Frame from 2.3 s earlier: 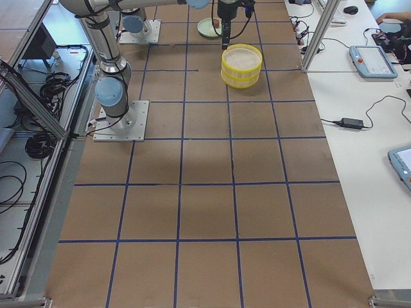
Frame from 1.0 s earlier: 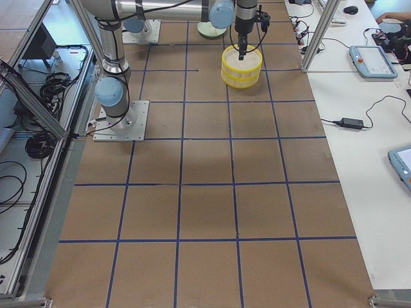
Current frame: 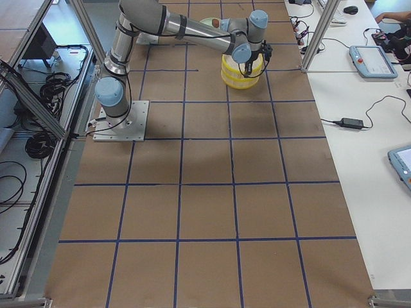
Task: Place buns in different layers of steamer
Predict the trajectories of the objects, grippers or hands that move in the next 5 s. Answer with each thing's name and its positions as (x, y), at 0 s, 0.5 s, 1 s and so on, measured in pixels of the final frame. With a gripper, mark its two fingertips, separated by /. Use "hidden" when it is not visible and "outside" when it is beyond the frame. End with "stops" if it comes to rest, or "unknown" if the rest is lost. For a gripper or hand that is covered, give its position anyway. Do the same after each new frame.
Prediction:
yellow steamer layer: (241, 62) (242, 71) (243, 80) (243, 88) (244, 95) (245, 103) stops
white bun: hidden hidden (214, 31) (214, 31) (214, 31) (214, 31) (214, 31) (214, 30) (216, 26) (219, 22) hidden
robot's left gripper: outside outside outside outside/(220, 3) (224, 12)/(224, 20) (222, 21)/(222, 28) (216, 24)/(217, 32) (215, 26)/(215, 32) (214, 29)/(214, 30) (218, 23)/(218, 23) (227, 10)/(227, 10)
robot's right gripper: (246, 74)/(246, 77) (240, 72)/(240, 73) (247, 85)/(247, 86) (252, 109)/(253, 110) (252, 113)/(253, 114) stops

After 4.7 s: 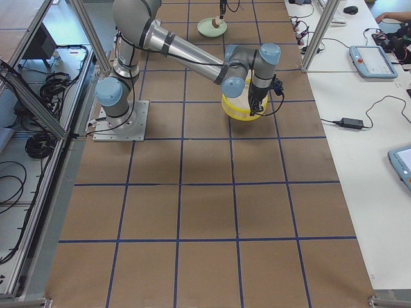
yellow steamer layer: (245, 103) (245, 103) (245, 103) (245, 103) (247, 96) (249, 88) (243, 62) stops
robot's left gripper: (222, 16)/(222, 17) (230, 12)/(230, 12) (239, 33)/(239, 34) (241, 46)/(241, 47) (241, 41)/(242, 45) (234, 19)/(235, 27) (219, 15)/(218, 23) (214, 15)/(213, 24) (213, 18)/(212, 25) (213, 19)/(212, 22) (217, 17)/(217, 17)
robot's right gripper: (251, 114)/(252, 115) (251, 114)/(252, 115) (251, 114)/(252, 115) (251, 113)/(252, 115) (254, 109)/(255, 110) (251, 82)/(252, 83) (243, 70)/(243, 71) (243, 71)/(243, 72) (241, 73)/(240, 74) stops

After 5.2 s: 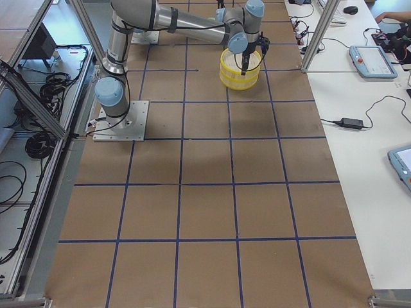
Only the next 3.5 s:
robot's left gripper: (221, 15)/(221, 15) (229, 17)/(229, 17) (240, 27)/(240, 27) (245, 38)/(246, 39) (247, 27)/(251, 32) (241, 5)/(242, 11) outside/(232, 4) outside/(228, 3)
robot's right gripper: (243, 66)/(242, 74) (241, 53)/(241, 65) (228, 38)/(229, 51) stops

